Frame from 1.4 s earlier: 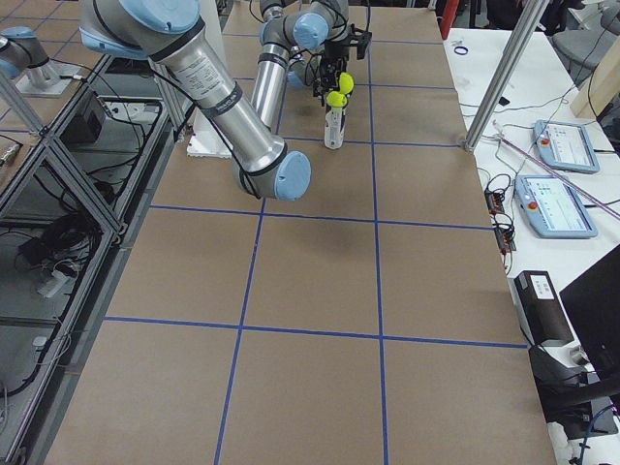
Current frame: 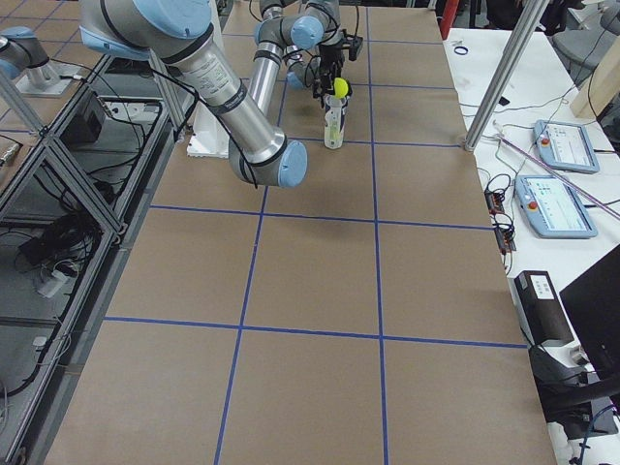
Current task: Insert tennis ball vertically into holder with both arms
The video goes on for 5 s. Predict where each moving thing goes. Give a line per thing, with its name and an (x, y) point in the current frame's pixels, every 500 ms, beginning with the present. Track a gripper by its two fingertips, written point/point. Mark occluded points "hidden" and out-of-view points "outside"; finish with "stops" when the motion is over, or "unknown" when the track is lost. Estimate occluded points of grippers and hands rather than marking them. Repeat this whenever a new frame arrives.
yellow tennis ball: (338, 88) (337, 95) (336, 105) (335, 123) hidden hidden hidden (335, 126) stops
robot's left gripper: (345, 107)/(323, 108) (345, 107)/(323, 108) (345, 106)/(323, 108) (345, 106)/(323, 107) (351, 93)/(330, 95) (368, 69)/(348, 73) (385, 40)/(370, 47) (397, 20)/(386, 30) (402, 9)/(394, 21) (397, 7)/(390, 21) outside/(377, 12)
robot's right gripper: (338, 84)/(332, 95) (338, 83)/(332, 95) (339, 78)/(331, 94) (338, 77)/(331, 94) (350, 79)/(346, 96) (381, 109)/(383, 128) (414, 166)/(421, 188) (430, 225)/(442, 251) (420, 262)/(432, 292) (416, 267)/(428, 298) (414, 271)/(425, 301)

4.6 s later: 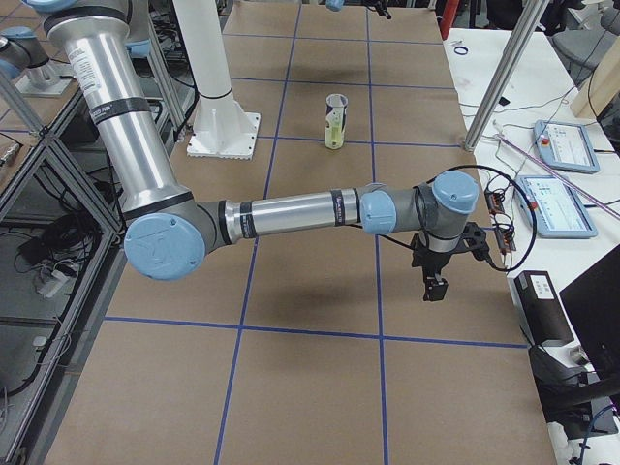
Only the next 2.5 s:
robot's left gripper: (395, 6)/(389, 19) outside/(373, 10) outside/(364, 2) outside outside outside/(372, 1)
robot's right gripper: (416, 267)/(428, 298) (413, 271)/(424, 302) (411, 274)/(422, 305) (410, 274)/(419, 305) (405, 277)/(413, 308) (405, 276)/(412, 307)

